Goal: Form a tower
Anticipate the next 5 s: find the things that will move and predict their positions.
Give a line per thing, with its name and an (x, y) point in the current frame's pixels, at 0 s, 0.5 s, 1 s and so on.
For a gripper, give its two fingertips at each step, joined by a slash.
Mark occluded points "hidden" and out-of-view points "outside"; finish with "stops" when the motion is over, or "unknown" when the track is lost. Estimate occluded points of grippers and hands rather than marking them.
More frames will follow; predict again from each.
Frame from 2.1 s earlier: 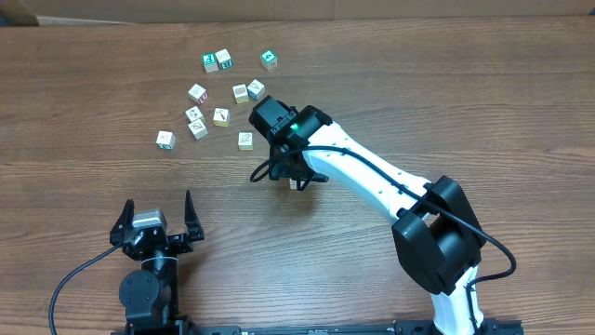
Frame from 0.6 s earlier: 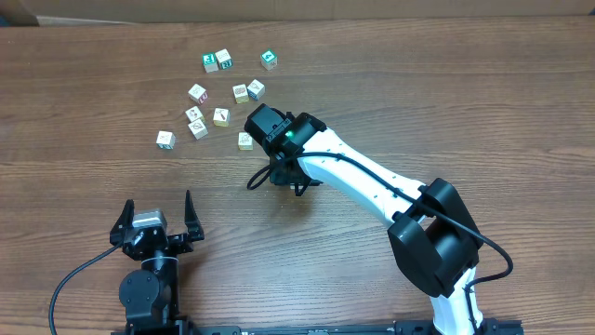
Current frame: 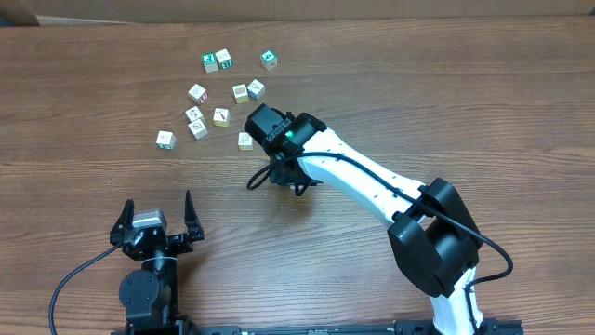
robot's right gripper: (292, 177)/(305, 177) (290, 177)/(308, 177) (292, 177)/(306, 177) (277, 177)/(321, 176) (278, 124)/(326, 125) (362, 93)/(408, 104) (391, 84)/(435, 99) stops

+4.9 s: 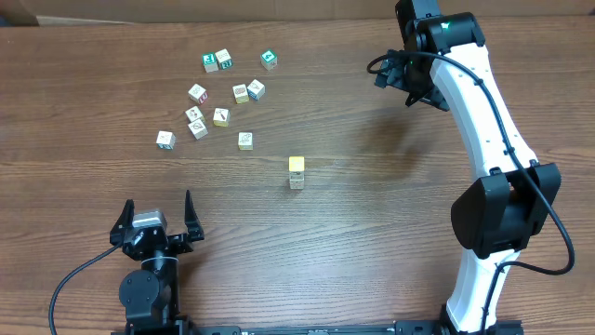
robot's right gripper: (391, 85)/(435, 100) (384, 60)/(430, 74) (397, 30)/(450, 40) (405, 92)/(455, 99) (418, 108)/(469, 112) (430, 134)/(483, 123) (438, 153)/(496, 139) (436, 165)/(494, 151) (434, 181)/(493, 167) (420, 190)/(470, 178) (417, 193)/(466, 182)

